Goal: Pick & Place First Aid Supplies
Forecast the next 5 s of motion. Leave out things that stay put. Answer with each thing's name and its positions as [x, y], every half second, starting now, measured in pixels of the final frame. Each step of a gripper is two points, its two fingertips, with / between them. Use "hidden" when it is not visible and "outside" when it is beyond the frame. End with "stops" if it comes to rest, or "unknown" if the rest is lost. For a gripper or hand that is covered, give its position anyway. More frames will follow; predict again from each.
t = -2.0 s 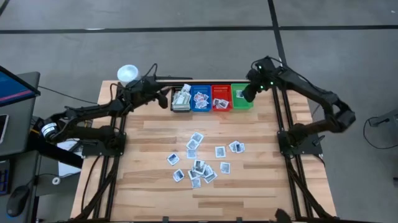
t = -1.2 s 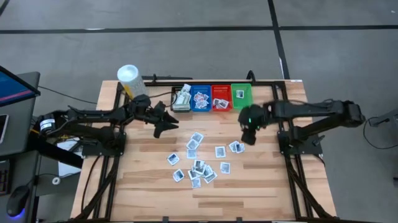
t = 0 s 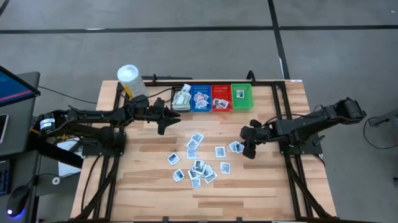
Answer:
small white sachet: [239, 147] [238, 147] [238, 145] [237, 142] [238, 125] [241, 100] hidden hidden [244, 102] stops
robot's left gripper: [180, 116]/[181, 120] [180, 115]/[181, 120] [180, 115]/[181, 120] [180, 115]/[181, 120] [180, 115]/[181, 120] [180, 114]/[181, 119] [180, 114]/[181, 118] [180, 114]/[181, 118] [180, 117]/[181, 121] [179, 129]/[178, 133] [171, 137]/[170, 142]
robot's right gripper: [240, 143]/[241, 138] [239, 148]/[240, 143] [239, 146]/[239, 144] [237, 145]/[237, 145] [235, 125]/[235, 125] [242, 99]/[242, 99] [243, 95]/[244, 94] [240, 95]/[244, 93] [231, 112]/[233, 108] [227, 148]/[227, 144] [226, 166]/[227, 162]

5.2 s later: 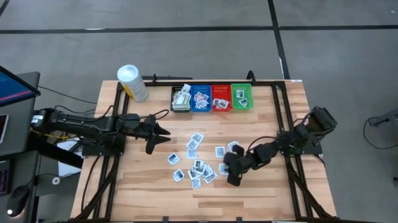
robot's right gripper: [225, 170]/[225, 166] [223, 169]/[223, 164] [223, 171]/[223, 166] [224, 155]/[225, 150] [233, 147]/[235, 143] [230, 147]/[232, 143] [233, 150]/[236, 144] [234, 148]/[235, 146] [227, 150]/[227, 150] [226, 152]/[225, 152] [230, 152]/[230, 151]

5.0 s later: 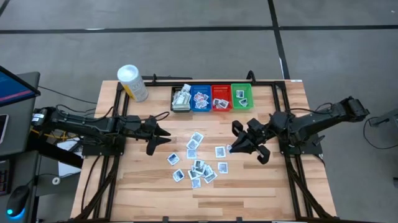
small white sachet: [232, 149] [233, 147] [241, 141] [242, 140] [244, 139] [241, 134] [230, 114] [222, 97] [221, 98] [220, 101] hidden
robot's left gripper: [170, 135]/[171, 140] [170, 135]/[171, 140] [170, 135]/[171, 140] [170, 135]/[171, 140] [170, 135]/[171, 140] [170, 135]/[171, 140] [170, 135]/[171, 140] [170, 133]/[171, 138] [170, 124]/[171, 129] stops
robot's right gripper: [230, 152]/[230, 151] [231, 151]/[230, 151] [242, 145]/[240, 144] [243, 144]/[241, 142] [245, 143]/[242, 142] [245, 141]/[242, 139] [225, 114]/[224, 112] [219, 95]/[220, 94] [218, 99]/[219, 98] [215, 97]/[218, 94] [213, 103]/[217, 99]

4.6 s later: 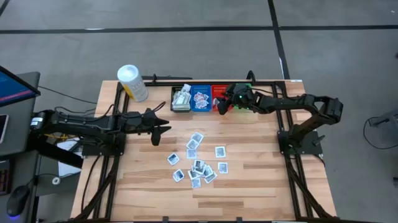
white and blue sachet: [173, 159] [173, 159] [173, 159] [173, 159] [173, 159] [175, 160] [177, 160] [177, 160] [178, 161] [178, 159] [180, 150]
robot's left gripper: [169, 123]/[171, 127] [169, 123]/[171, 128] [165, 128]/[166, 134] [165, 141]/[164, 147] [169, 152]/[167, 158] [172, 154]/[170, 160] [175, 154]/[173, 160] [173, 158]/[171, 164] [173, 159]/[171, 164] [173, 162]/[173, 162] [178, 151]/[178, 151]
robot's right gripper: [216, 97]/[220, 94] [211, 107]/[214, 101] [207, 123]/[209, 117] [207, 136]/[208, 129] [207, 143]/[208, 136] [207, 145]/[208, 137] [207, 145]/[208, 137] [207, 145]/[208, 137] [207, 145]/[208, 137] [207, 145]/[208, 138] [203, 142]/[202, 135]

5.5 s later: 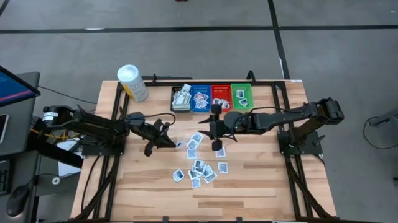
white and blue sachet: [180, 145] [182, 143] [186, 142] [186, 141] [186, 140] [188, 138] [189, 137] [190, 135] [190, 133] [197, 127] [219, 107]
robot's left gripper: [176, 146]/[176, 146] [179, 145]/[179, 145] [182, 143]/[182, 143] [182, 143]/[182, 143] [182, 141]/[182, 141] [184, 138]/[184, 138] [185, 136]/[185, 137] [185, 136]/[185, 136] [186, 135]/[185, 136] [187, 129]/[184, 134] [186, 126]/[184, 131]
robot's right gripper: [198, 131]/[198, 124] [193, 136]/[192, 129] [192, 138]/[191, 131] [193, 139]/[192, 132] [192, 142]/[191, 135] [193, 145]/[191, 138] [193, 145]/[192, 138] [192, 139]/[191, 133] [192, 136]/[192, 135] [196, 133]/[196, 133] [224, 107]/[224, 107]

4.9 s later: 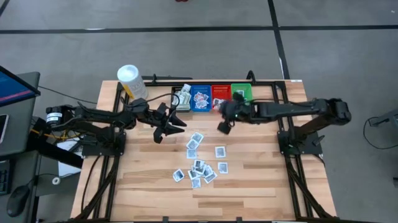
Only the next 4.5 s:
white and blue sachet: [217, 108] [229, 102] hidden [238, 103] stops
robot's left gripper: [186, 126]/[184, 131] [187, 126]/[184, 131] [186, 128]/[184, 133] [183, 143]/[181, 148] [178, 156]/[176, 162] [171, 170]/[171, 175] [173, 171]/[174, 175] [176, 172]/[178, 176] [176, 176]/[177, 180] [172, 178]/[174, 182]
robot's right gripper: [217, 112]/[217, 112] [235, 97]/[235, 97] [237, 101]/[239, 99] [218, 119]/[221, 113] [215, 154]/[217, 146] [210, 177]/[211, 169] [211, 185]/[212, 177] stops

